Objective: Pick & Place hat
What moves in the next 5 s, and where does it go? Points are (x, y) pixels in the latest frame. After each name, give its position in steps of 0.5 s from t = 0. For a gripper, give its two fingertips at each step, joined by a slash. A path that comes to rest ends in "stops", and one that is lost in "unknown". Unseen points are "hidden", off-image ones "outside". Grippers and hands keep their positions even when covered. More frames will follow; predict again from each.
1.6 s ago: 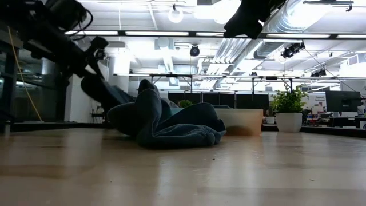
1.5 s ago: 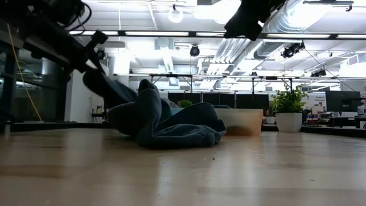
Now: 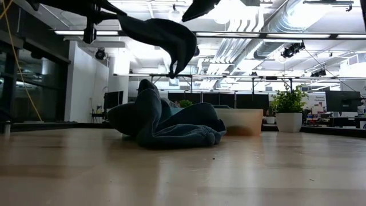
dark blue-gray cap: (164, 42) (164, 41) (164, 40) (164, 41) (164, 43) (192, 53) (209, 61) (219, 68) (224, 78) (226, 95) (222, 105)
robot's left gripper: (127, 17)/(127, 17) (126, 14)/(127, 13) (128, 11)/(128, 10) (128, 10)/(128, 10) (129, 13)/(129, 11) (129, 18)/(129, 7) (129, 20)/(130, 7) (130, 23)/(131, 10) (130, 24)/(131, 11) (130, 23)/(131, 10) (130, 21)/(130, 8)
robot's right gripper: (184, 17)/(183, 20) (179, 24)/(178, 28) (174, 36)/(172, 40) (175, 40)/(175, 42) (177, 43)/(177, 43) (189, 35)/(189, 35) (220, 45)/(220, 45) (224, 50)/(224, 50) (219, 56)/(218, 56) (219, 74)/(219, 74) (216, 88)/(216, 88)

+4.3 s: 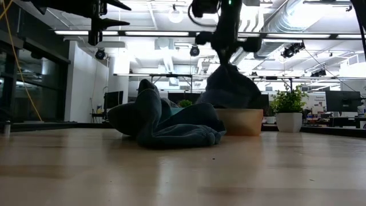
dark blue-gray cap: (229, 90) (223, 102) (221, 108) (221, 111) stops
robot's left gripper: (130, 23)/(131, 11) (130, 21)/(131, 8) (130, 21)/(130, 8) (130, 21)/(130, 8) (130, 23)/(131, 10) (130, 24)/(131, 11) (129, 25)/(131, 13) (129, 25)/(131, 12) (129, 26)/(131, 13) (119, 43)/(123, 31) (108, 58)/(116, 47)
robot's right gripper: (225, 68)/(225, 68) (217, 83)/(217, 83) (211, 91)/(211, 91) (214, 96)/(214, 96) (215, 103)/(215, 103) (218, 111)/(218, 111) (214, 103)/(212, 101) (213, 94)/(209, 89) (211, 73)/(209, 68) (213, 38)/(215, 41) (229, 34)/(231, 41)

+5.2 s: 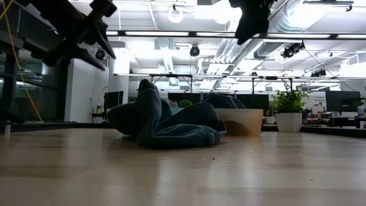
blue corduroy cap: (166, 122) (166, 122) (166, 122) (166, 122) (169, 123) (173, 124) (179, 108) (191, 66) (195, 34) (198, 40) (192, 33)
robot's left gripper: (106, 69)/(115, 58) (113, 98)/(127, 87) (108, 110)/(123, 99) (101, 113)/(117, 102) (110, 121)/(125, 110) (116, 124)/(126, 115) (125, 116)/(126, 115) (147, 67)/(147, 67) (146, 29)/(146, 29) (151, 32)/(151, 32) (162, 16)/(163, 16)
robot's right gripper: (237, 37)/(238, 44) (251, 35)/(253, 41) (273, 42)/(275, 49) (273, 45)/(276, 53) (269, 42)/(272, 50) (269, 41)/(271, 49) (268, 40)/(270, 48) (268, 36)/(269, 46) (259, 25)/(259, 36) outside/(240, 12) outside/(239, 11)

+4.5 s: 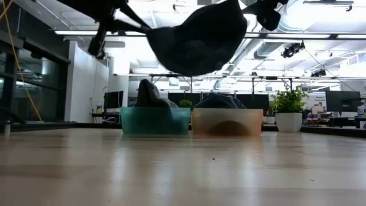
blue corduroy cap: (198, 40) (192, 33) (186, 25) (188, 23) (192, 22) (191, 22) (191, 24) (193, 30) (209, 42) (221, 37) (224, 32)
robot's left gripper: (151, 32)/(151, 32) (162, 16)/(163, 16) outside outside outside outside outside outside outside outside (136, 30)/(140, 20)
robot's right gripper: outside/(240, 12) outside/(239, 11) outside outside outside outside outside outside (214, 1)/(214, 1) outside outside

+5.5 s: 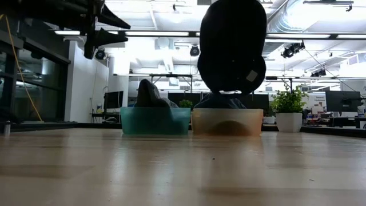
dark blue-gray cap: (222, 113) (222, 113) (222, 114) (222, 116) (223, 117) (223, 118) stops
blue corduroy cap: (233, 48) (225, 52) (225, 61) (222, 80) (227, 94) (228, 100) (225, 103) (224, 108) (223, 111) stops
robot's left gripper: (129, 39)/(131, 28) (128, 45)/(129, 33) (128, 45)/(129, 33) (128, 45)/(129, 33) stops
robot's right gripper: (232, 9)/(232, 9) (223, 3)/(223, 2) (229, 29)/(229, 29) (221, 50)/(221, 49) (225, 69)/(225, 69) (226, 77)/(226, 77) (224, 84)/(223, 83) (219, 94)/(219, 94) (219, 106)/(219, 106) (220, 101)/(218, 98) (223, 102)/(221, 98)

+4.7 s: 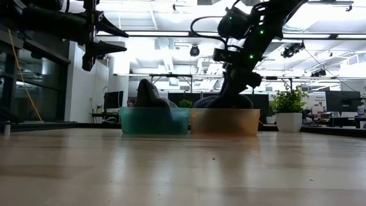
robot's right gripper: (221, 101)/(220, 98) (223, 100)/(221, 95) (222, 79)/(221, 78) (234, 71)/(235, 70) (241, 58)/(241, 58) (234, 81)/(234, 81) (247, 96)/(247, 96) (236, 106)/(236, 106) (229, 110)/(229, 110) (231, 120)/(231, 120) (233, 110)/(233, 110)

